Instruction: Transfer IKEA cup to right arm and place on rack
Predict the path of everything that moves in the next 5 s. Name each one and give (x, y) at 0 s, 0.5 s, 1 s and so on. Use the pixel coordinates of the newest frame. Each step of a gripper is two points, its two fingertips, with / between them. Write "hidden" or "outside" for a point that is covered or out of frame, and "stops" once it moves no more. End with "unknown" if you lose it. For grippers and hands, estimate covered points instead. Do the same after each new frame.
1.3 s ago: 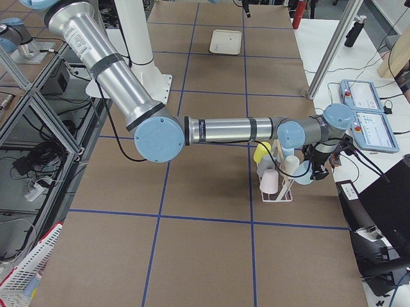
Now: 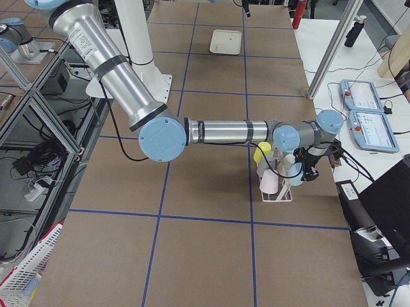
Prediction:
light blue cup: (297, 174) (296, 179) (296, 182) stops
robot's left gripper: (247, 11)/(248, 16) (247, 11)/(248, 16) (246, 11)/(247, 16) (241, 3)/(240, 9) outside outside outside outside outside stops
robot's right gripper: (295, 166)/(302, 179) (294, 164)/(303, 181) (297, 161)/(306, 179) (299, 156)/(308, 176) (278, 167)/(283, 190) (263, 168)/(267, 189) (252, 170)/(256, 190) (247, 163)/(250, 184) (238, 160)/(241, 181) (237, 156)/(241, 176) (237, 164)/(241, 184)

